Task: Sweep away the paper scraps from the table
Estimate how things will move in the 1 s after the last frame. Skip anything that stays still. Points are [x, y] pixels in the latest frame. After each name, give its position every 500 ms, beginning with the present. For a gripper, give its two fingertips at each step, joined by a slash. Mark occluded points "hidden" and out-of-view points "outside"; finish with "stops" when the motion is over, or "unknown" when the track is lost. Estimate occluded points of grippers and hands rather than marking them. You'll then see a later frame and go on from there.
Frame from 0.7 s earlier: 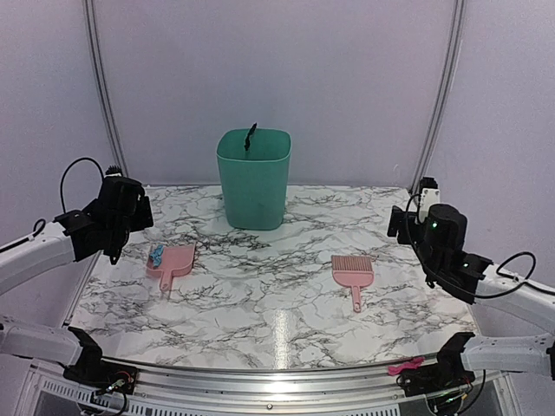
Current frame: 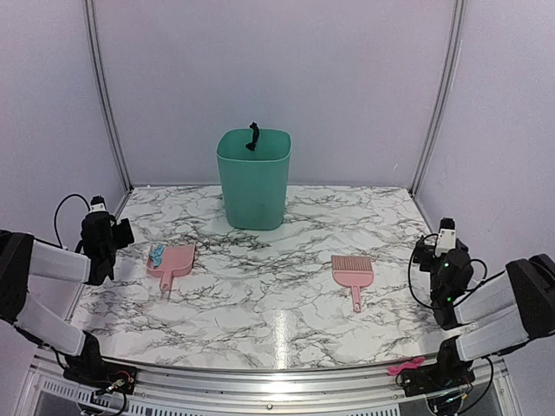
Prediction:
robot's right gripper: [423, 236]/[455, 240] [409, 226]/[441, 225] [403, 224]/[434, 223]

